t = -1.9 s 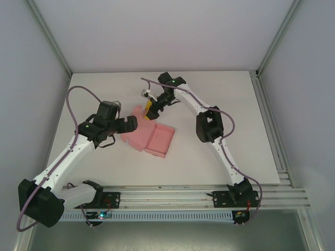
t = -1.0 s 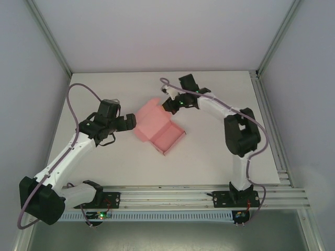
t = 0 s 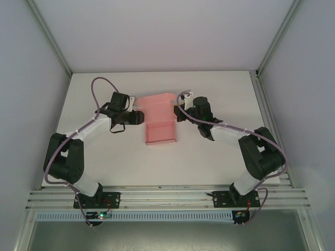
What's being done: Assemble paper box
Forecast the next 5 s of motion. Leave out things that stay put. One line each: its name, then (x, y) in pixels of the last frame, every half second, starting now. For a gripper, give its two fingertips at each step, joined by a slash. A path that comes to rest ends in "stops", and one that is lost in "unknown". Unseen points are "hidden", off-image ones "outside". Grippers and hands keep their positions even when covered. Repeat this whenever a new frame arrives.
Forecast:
pink paper box: (159, 118) (159, 114) (159, 111) (160, 109) (161, 112) (161, 118) (166, 120) (170, 121) (170, 121) (168, 120) (165, 117)
robot's left gripper: (134, 116)/(143, 116) (139, 112)/(145, 112) (141, 107)/(142, 107) (143, 99)/(144, 99) (145, 102)/(145, 102) (145, 110)/(145, 110) (152, 115)/(152, 115) (155, 110)/(155, 110) (157, 109)/(157, 109) (155, 105)/(155, 105) (151, 101)/(152, 101)
robot's right gripper: (174, 104)/(174, 104) (174, 106)/(174, 106) (171, 107)/(172, 107) (169, 98)/(169, 98) (167, 102)/(169, 102) (169, 114)/(171, 114) (165, 125)/(171, 122) (186, 105)/(198, 100) (183, 112)/(187, 109) (182, 112)/(182, 111) (177, 105)/(177, 105)

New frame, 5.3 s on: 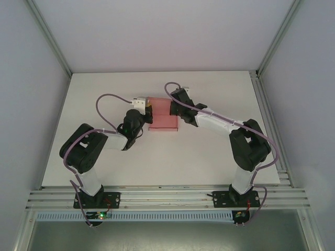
pink paper box: (163, 115) (162, 119) (162, 125) (160, 128) (160, 129) (161, 129) (163, 130) (163, 128) (164, 127) (165, 125) (165, 123)
robot's left gripper: (150, 104)/(151, 104) (151, 107)/(151, 107) (151, 120)/(153, 120) (137, 122)/(154, 125) (124, 114)/(142, 111) (137, 126)/(151, 123) (143, 127)/(153, 125) (149, 125)/(152, 123) (147, 125)/(148, 124) (147, 125)/(148, 123) (153, 109)/(166, 117)
robot's right gripper: (175, 104)/(176, 104) (175, 109)/(176, 109) (177, 118)/(177, 118) (174, 123)/(174, 122) (174, 125)/(174, 125) (175, 131)/(177, 130) (172, 143)/(186, 136) (183, 129)/(199, 127) (169, 122)/(182, 123) (164, 121)/(169, 123) (170, 117)/(173, 119)

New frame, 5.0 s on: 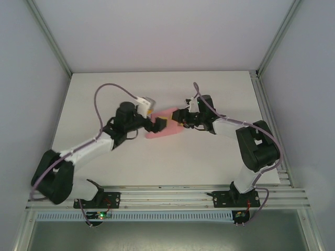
pink paper box: (165, 123) (172, 121) (173, 122) (173, 122) (173, 123) (169, 129) (163, 139) stops
robot's left gripper: (153, 109)/(167, 118) (161, 115)/(171, 133) (162, 114)/(170, 130) (164, 116)/(172, 131) (165, 119)/(169, 128) (163, 127)/(166, 136) (157, 137)/(158, 144) (157, 139)/(158, 145) (158, 137)/(159, 143) (156, 135)/(158, 141) (155, 135)/(157, 141)
robot's right gripper: (170, 116)/(174, 119) (178, 114)/(180, 120) (179, 116)/(181, 123) (179, 114)/(181, 121) (179, 113)/(182, 121) (196, 99)/(210, 108) (185, 119)/(201, 112) (175, 133)/(181, 127) (179, 131)/(179, 130) (174, 127)/(174, 127) (174, 131)/(174, 131)

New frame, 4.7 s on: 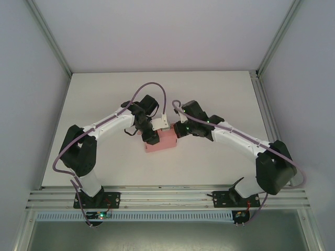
robot's left gripper: (156, 135)/(158, 141) (156, 132)/(159, 141) (153, 116)/(163, 132) (135, 131)/(148, 138) (136, 133)/(144, 138) (140, 134)/(143, 135) (144, 131)/(145, 131) (143, 129)/(143, 129) (145, 129)/(145, 129) (145, 129)/(145, 129) (146, 136)/(146, 136)

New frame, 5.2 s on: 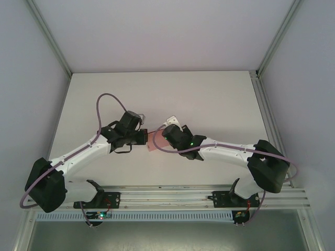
robot's left gripper: (147, 137)/(147, 137) (141, 137)/(159, 136) (128, 140)/(140, 127) (140, 138)/(145, 129) (141, 136)/(145, 132) (143, 133)/(145, 131) (145, 134)/(148, 132) (145, 135)/(147, 133) (146, 132)/(148, 131) (145, 130)/(153, 127) (119, 119)/(137, 114)
robot's right gripper: (176, 130)/(176, 130) (175, 130)/(175, 130) (173, 131)/(174, 131) (172, 131)/(173, 131) (170, 132)/(172, 132) (167, 141)/(179, 135) (165, 134)/(178, 129) (168, 132)/(174, 131) (170, 129)/(174, 129) (168, 127)/(176, 126) (159, 134)/(168, 119)

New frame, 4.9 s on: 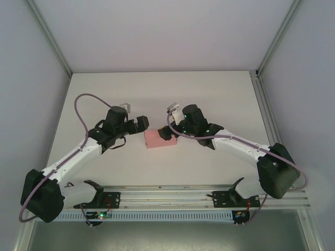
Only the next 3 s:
pink paper box: (161, 138) (161, 133) (164, 126) (168, 126) stops
robot's left gripper: (130, 124)/(146, 120) (101, 131)/(120, 124) (101, 132)/(119, 125) (99, 134)/(117, 126) (95, 127)/(113, 119) (95, 120)/(114, 118) (98, 123)/(116, 122)
robot's right gripper: (159, 128)/(172, 117) (158, 140)/(158, 123) (161, 125)/(161, 118) (165, 139)/(164, 123) (184, 111)/(201, 99) (222, 123)/(241, 124) (217, 115)/(234, 114)

